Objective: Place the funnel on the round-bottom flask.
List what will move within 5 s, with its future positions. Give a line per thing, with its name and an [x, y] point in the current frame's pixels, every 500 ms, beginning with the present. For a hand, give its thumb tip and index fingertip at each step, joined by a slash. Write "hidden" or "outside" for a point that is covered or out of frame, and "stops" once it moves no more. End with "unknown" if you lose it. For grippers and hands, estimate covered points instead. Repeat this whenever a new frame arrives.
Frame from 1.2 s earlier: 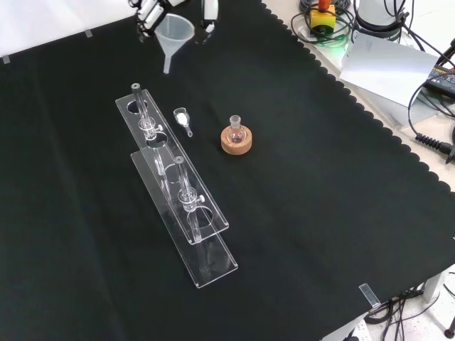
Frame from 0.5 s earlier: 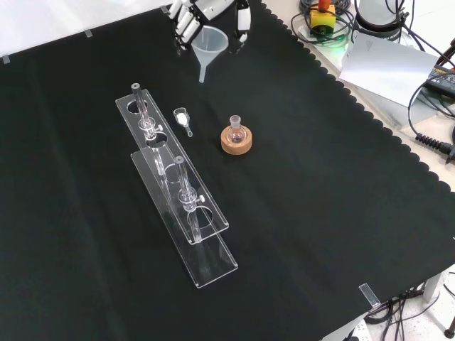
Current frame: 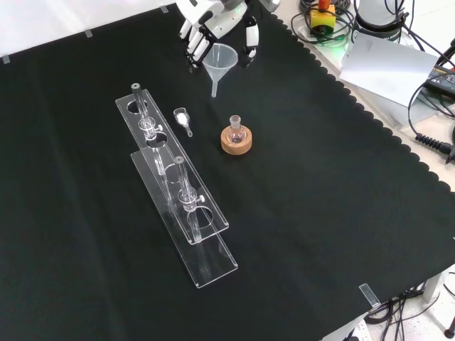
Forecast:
translucent plastic funnel: [219, 64] [230, 71] [241, 78] [244, 81] [241, 84] [239, 89] [237, 95] stops
white five-fingered robot hand: [243, 66]/[193, 70] [254, 72]/[204, 79] [264, 79]/[215, 88] [267, 82]/[218, 92] [265, 85]/[216, 94] [262, 90]/[214, 100] [259, 95]/[212, 106] stops

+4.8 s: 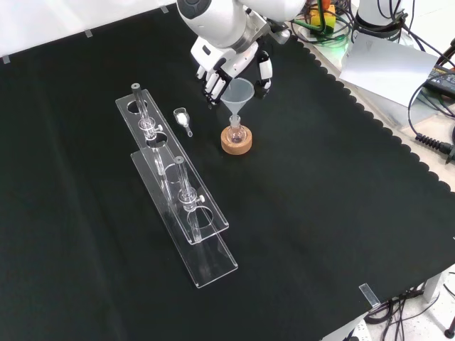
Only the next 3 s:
translucent plastic funnel: [237, 97] [237, 99] [237, 99] [236, 100] [232, 105] stops
white five-fingered robot hand: [259, 97]/[211, 107] [259, 99]/[210, 111] [259, 99]/[210, 112] [259, 100]/[208, 111] [259, 101]/[205, 114] [260, 98]/[205, 109] [260, 87]/[204, 92]

